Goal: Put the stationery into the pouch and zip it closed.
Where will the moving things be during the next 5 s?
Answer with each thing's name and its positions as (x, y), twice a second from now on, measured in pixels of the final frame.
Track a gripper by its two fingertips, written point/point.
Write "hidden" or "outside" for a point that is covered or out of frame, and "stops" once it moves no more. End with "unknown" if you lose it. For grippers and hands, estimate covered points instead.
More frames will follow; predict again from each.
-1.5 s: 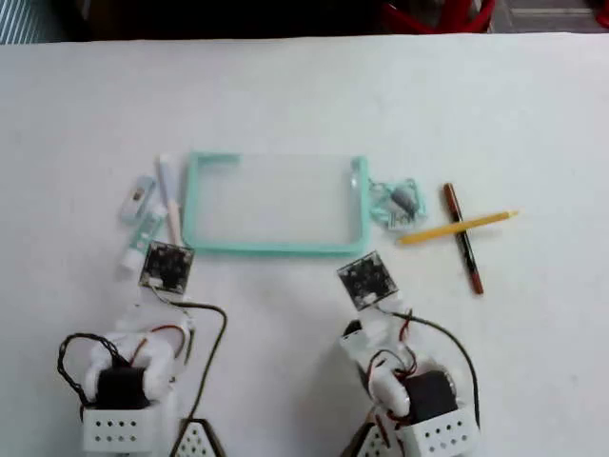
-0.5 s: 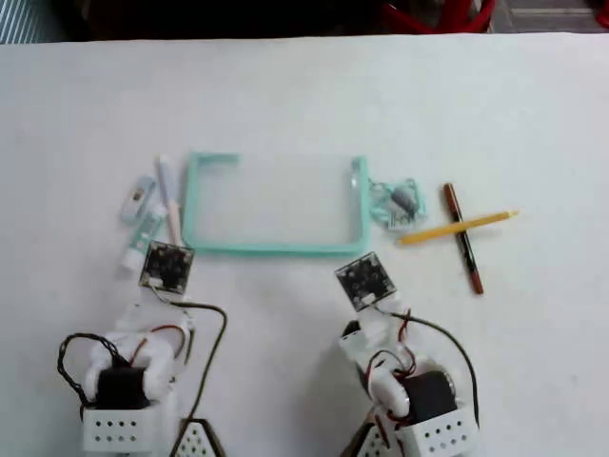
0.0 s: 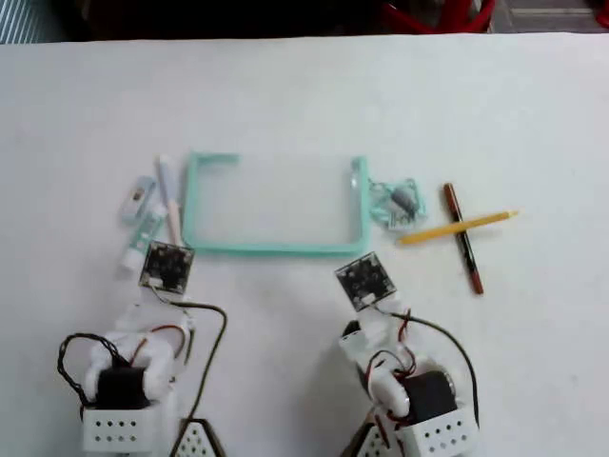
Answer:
left gripper: (160, 288)/(168, 290) (160, 288)/(168, 290) (160, 288)/(168, 290) (160, 288)/(168, 290) (160, 288)/(168, 290) (160, 288)/(168, 290) (160, 288)/(168, 290) (160, 287)/(169, 288) (118, 283)/(128, 283) (170, 258)/(181, 265) (222, 234)/(235, 246)
right gripper: (361, 297)/(370, 293) (361, 297)/(370, 293) (361, 297)/(370, 293) (361, 297)/(370, 293) (360, 297)/(370, 293) (359, 298)/(369, 294) (359, 298)/(368, 294) (337, 203)/(345, 198) (380, 226)/(411, 218) (410, 223)/(442, 222) (441, 221)/(472, 225)

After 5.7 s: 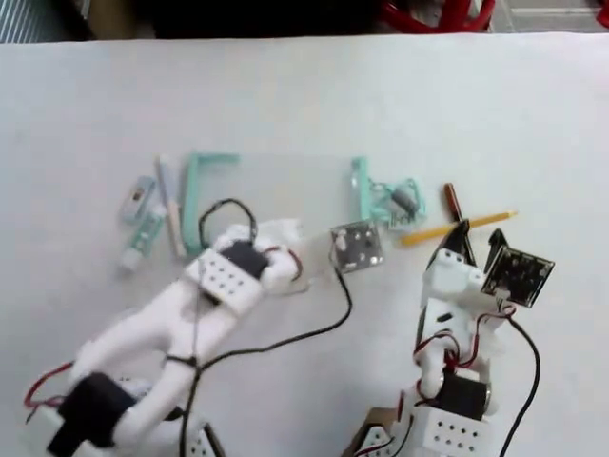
clear pouch with teal zipper: (276, 204) (276, 204) (276, 202) (271, 191) (267, 178) (281, 174) (271, 182) (309, 184) (325, 201) (288, 245) (281, 253)
left gripper: (312, 233)/(316, 264) (306, 234)/(310, 264) (306, 240)/(308, 252) (303, 227)/(305, 236) (302, 211)/(304, 219) (314, 148)/(318, 153) (293, 141)/(297, 144) (345, 127)/(349, 130) (381, 132)/(385, 136) (360, 174)/(364, 178) (304, 174)/(309, 179)
right gripper: (467, 219)/(499, 228) (468, 217)/(500, 226) (463, 215)/(495, 224) (463, 215)/(495, 224) (463, 215)/(495, 224) (462, 215)/(493, 224) (462, 215)/(493, 224) (454, 214)/(483, 221) (442, 211)/(463, 216) (424, 207)/(433, 207) (421, 206)/(427, 206)

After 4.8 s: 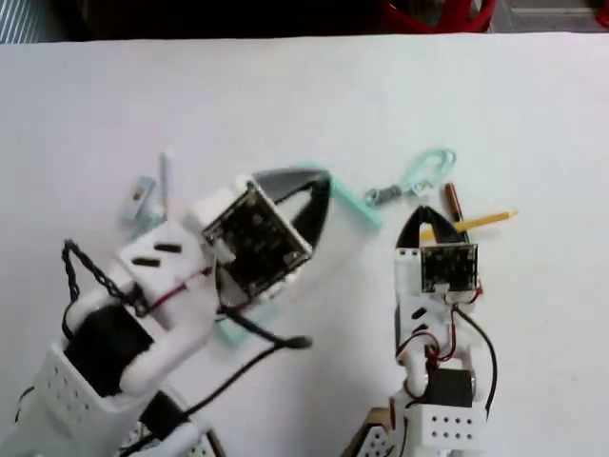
clear pouch with teal zipper: (281, 253) (281, 253) (281, 253) (281, 253) (283, 254) (288, 277) (289, 282) stops
left gripper: (327, 171)/(331, 175) (268, 178)/(276, 186) (221, 187)/(257, 214) (219, 202)/(258, 227) (225, 209)/(261, 232) (233, 237)/(268, 259) (235, 242)/(269, 266) (249, 253)/(265, 264) (262, 234)/(272, 239) (237, 198)/(248, 202) (233, 187)/(258, 198)
right gripper: (421, 206)/(427, 206) (421, 206)/(427, 206) (420, 210)/(425, 210) (415, 210)/(421, 210) (415, 210)/(421, 210) (408, 214)/(414, 213) (396, 217)/(401, 217) (393, 218)/(399, 218) (393, 218)/(399, 218) (393, 218)/(399, 218) (416, 216)/(426, 216)

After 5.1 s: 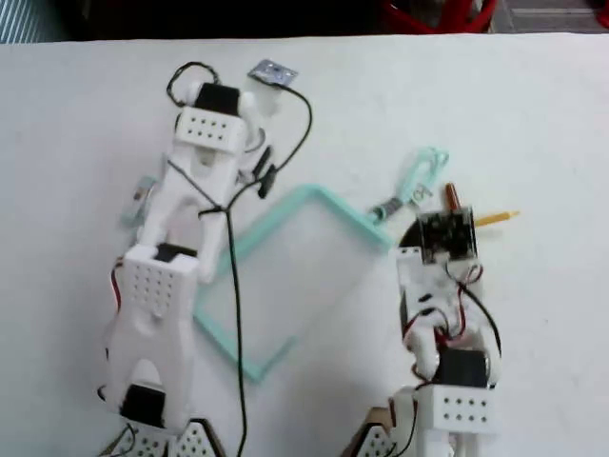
clear pouch with teal zipper: (291, 283) (289, 282) (287, 282) (287, 283) (287, 283) (287, 282) (291, 236) (328, 173) (317, 167) (282, 185) (283, 195)
left gripper: (233, 186)/(262, 199) (226, 183)/(250, 194) (190, 172)/(222, 181) (166, 168)/(211, 176) (177, 175)/(232, 184) (191, 181)/(247, 193) (198, 184)/(254, 197) (197, 192)/(257, 207) (180, 203)/(246, 214) (155, 211)/(225, 215) (139, 213)/(212, 217)
right gripper: (422, 215)/(433, 215) (404, 184)/(433, 187) (383, 189)/(414, 203) (377, 195)/(406, 213) (377, 199)/(401, 216) (379, 202)/(394, 215) (375, 116)/(388, 122) (331, 39)/(346, 38) (295, 39)/(313, 33) (279, 51)/(297, 45) (275, 65)/(294, 58)

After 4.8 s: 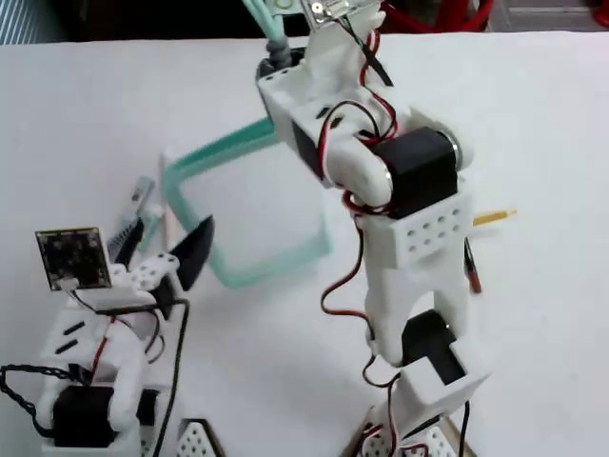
clear pouch with teal zipper: (262, 195) (314, 195) (295, 198) (292, 240) (300, 249) (266, 257) (252, 257) (242, 260) (258, 289) (288, 325) (307, 341)
left gripper: (140, 216)/(212, 215) (139, 208)/(211, 220) (149, 207)/(222, 228) (142, 209)/(218, 235) (150, 233)/(226, 269) (187, 246)/(263, 279) (182, 221)/(253, 262) (163, 242)/(234, 286) (142, 255)/(216, 298) (131, 245)/(209, 282) (136, 209)/(216, 242)
right gripper: (269, 58)/(288, 51) (283, 76)/(302, 69) (237, 108)/(252, 96) (250, 167)/(264, 152) (274, 219)/(287, 203) (221, 151)/(247, 133) (169, 155)/(193, 136) (185, 193)/(206, 172) (199, 239)/(218, 214) (207, 282)/(223, 252) (207, 307)/(220, 277)

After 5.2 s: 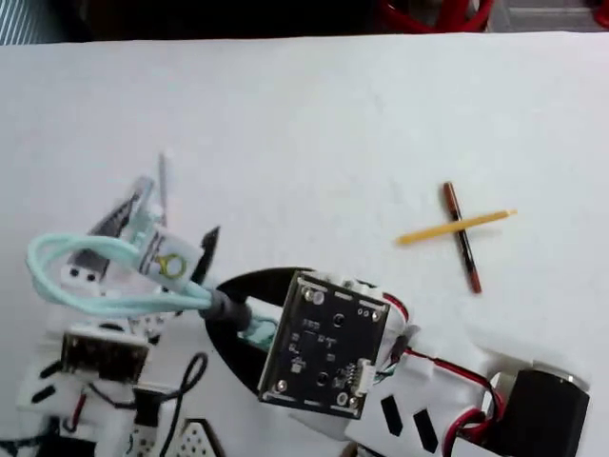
clear pouch with teal zipper: (314, 348) (307, 347) (261, 338) (260, 319) (245, 320) (233, 315) (233, 305) (233, 294) (234, 286) (236, 281) (240, 281)
left gripper: (138, 195)/(219, 226) (186, 215)/(258, 255) (169, 238)/(235, 282) (156, 254)/(238, 288) (205, 256)/(277, 310) (218, 241)/(275, 292) (229, 233)/(271, 267) (241, 226)/(266, 242) (249, 225)/(265, 234) (254, 229)/(267, 236) (256, 229)/(268, 237)
right gripper: (207, 317)/(219, 288) (215, 286)/(232, 257) (222, 225)/(241, 199) (209, 189)/(229, 166) (191, 189)/(213, 165) (188, 192)/(210, 168) (207, 176)/(230, 153) (227, 159)/(250, 139) (265, 135)/(287, 119) (308, 110)/(329, 99) (325, 105)/(347, 94)

